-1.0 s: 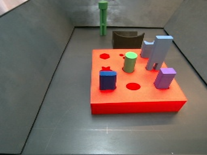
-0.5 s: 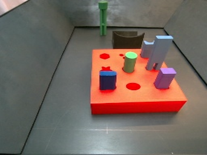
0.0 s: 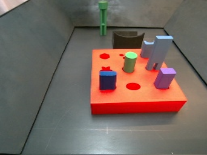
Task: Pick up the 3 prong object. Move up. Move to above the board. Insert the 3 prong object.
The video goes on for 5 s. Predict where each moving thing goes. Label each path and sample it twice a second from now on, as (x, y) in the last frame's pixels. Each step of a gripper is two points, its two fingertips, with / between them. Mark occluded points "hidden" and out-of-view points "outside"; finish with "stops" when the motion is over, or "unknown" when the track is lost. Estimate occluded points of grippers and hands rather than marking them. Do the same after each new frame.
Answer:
green three-prong peg: (103, 17) (103, 17) (103, 17) (102, 18) (101, 18) (100, 18) (100, 14) (103, 7) (108, 3) (108, 2) (107, 1)
gripper: outside (111, 7)/(94, 8) (110, 8)/(94, 10) (108, 9)/(92, 10) (104, 9)/(97, 10) (103, 9)/(96, 10) (104, 4)/(96, 4) outside outside outside outside

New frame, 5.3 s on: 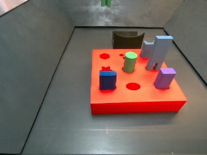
green three-prong peg: (106, 1) (104, 3) (102, 5) (104, 6) (117, 7) (127, 15) (131, 22) (133, 27) (133, 29) (128, 29) (129, 32)
gripper: outside outside outside outside outside outside (139, 10)/(127, 7) (142, 20)/(132, 17) (142, 21)/(131, 18) (135, 21)/(124, 17) (138, 23)/(127, 20)

